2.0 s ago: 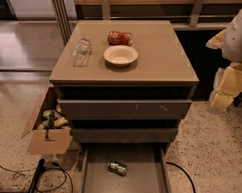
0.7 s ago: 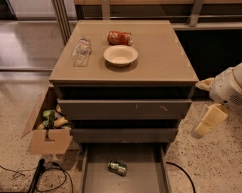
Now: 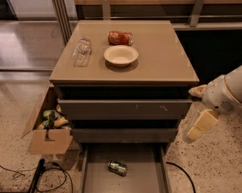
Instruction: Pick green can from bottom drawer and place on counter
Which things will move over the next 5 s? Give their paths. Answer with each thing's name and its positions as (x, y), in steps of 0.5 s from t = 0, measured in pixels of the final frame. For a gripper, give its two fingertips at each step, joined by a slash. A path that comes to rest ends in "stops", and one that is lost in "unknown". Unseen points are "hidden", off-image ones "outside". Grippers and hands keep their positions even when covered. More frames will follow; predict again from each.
gripper with yellow fingers: (189, 91)/(185, 141) (180, 107)/(175, 150) (176, 114)/(165, 155) (173, 109)/(161, 153) (173, 109)/(161, 153) (167, 119)/(154, 160) (164, 132)/(152, 171) (162, 143)/(152, 180) (157, 149)/(147, 184) (148, 146)/(138, 181) (148, 146)/(137, 182)

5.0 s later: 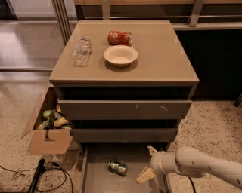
gripper with yellow fingers: (148, 146)/(137, 182) (142, 146)/(129, 179) (137, 146)/(122, 176) (134, 148)/(121, 177) (132, 149)/(120, 177) (130, 152)/(118, 178) (129, 155)/(116, 181) (126, 158)/(113, 184) (123, 161)/(113, 182) (120, 163)/(114, 178) (119, 164)/(114, 177)

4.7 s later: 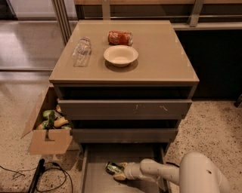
green can: (115, 170) (115, 170) (115, 168) (116, 163) (118, 160) (121, 160) (126, 163) (128, 158) (129, 156) (132, 148) (141, 134)
gripper with yellow fingers: (119, 164)/(114, 177) (119, 164)/(114, 177) (119, 163)/(113, 175) (121, 158)/(115, 170) (123, 155)/(117, 168) (126, 155)/(121, 168) (129, 157)/(127, 172) (132, 151)/(129, 167) (133, 150)/(129, 165) (136, 140)/(133, 158) (144, 125)/(142, 145)

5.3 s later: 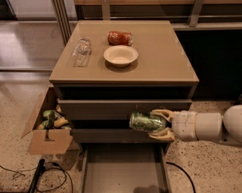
green can: (148, 123) (148, 120) (149, 100) (153, 75) (157, 62) (158, 53) (157, 52) (156, 52) (155, 51) (158, 52) (159, 55)
gripper with yellow fingers: (151, 112)/(149, 135) (152, 110)/(149, 132) (154, 89)/(150, 112) (158, 63)/(154, 88) (162, 50)/(159, 74) (162, 41)/(162, 64) (160, 41)/(159, 63) (160, 41)/(159, 62) (160, 41)/(158, 61) (163, 41)/(160, 61) (164, 46)/(161, 65)

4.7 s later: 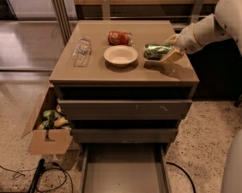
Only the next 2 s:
green can: (159, 52) (159, 57) stops
gripper with yellow fingers: (164, 42)/(161, 61) (164, 48)/(161, 66) stops

